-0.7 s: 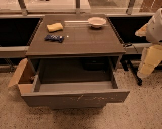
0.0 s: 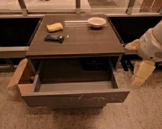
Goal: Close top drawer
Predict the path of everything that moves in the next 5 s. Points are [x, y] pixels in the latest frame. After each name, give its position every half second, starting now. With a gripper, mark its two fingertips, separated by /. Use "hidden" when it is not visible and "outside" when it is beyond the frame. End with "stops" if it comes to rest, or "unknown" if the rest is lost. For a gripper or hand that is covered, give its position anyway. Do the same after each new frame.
gray scratched drawer: [75, 82] [75, 82] [75, 82] [75, 82] [75, 82] [75, 82] [75, 82] [75, 79] [75, 76] [75, 73] [75, 72]
robot gripper: [126, 47]/[133, 87] [116, 63]/[122, 96] [110, 76]/[115, 97] [107, 86]/[110, 93] [104, 92]/[106, 95] [101, 97]/[102, 99] [99, 99]/[100, 102] [99, 95]/[102, 108] [100, 90]/[106, 111] [102, 87]/[109, 111] [104, 89]/[108, 102]

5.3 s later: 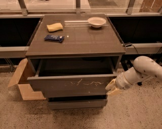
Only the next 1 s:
robot gripper: [106, 88]/[107, 94] [109, 83]/[112, 94] [112, 77]/[117, 94]

